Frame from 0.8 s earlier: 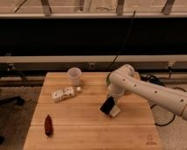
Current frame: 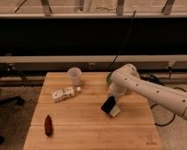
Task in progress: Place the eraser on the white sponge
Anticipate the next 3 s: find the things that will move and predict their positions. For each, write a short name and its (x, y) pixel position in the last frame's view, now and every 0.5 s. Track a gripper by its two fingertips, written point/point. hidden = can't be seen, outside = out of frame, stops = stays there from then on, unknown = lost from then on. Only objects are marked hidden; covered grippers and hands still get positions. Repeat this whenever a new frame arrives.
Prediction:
black eraser: (108, 105) (109, 104) (110, 104) (110, 105) (111, 105) (112, 107) (113, 107)
robot's right gripper: (113, 101)/(112, 100) (113, 101)/(112, 100) (114, 100)/(113, 99) (117, 103)/(111, 99) (123, 107)/(107, 96) stops

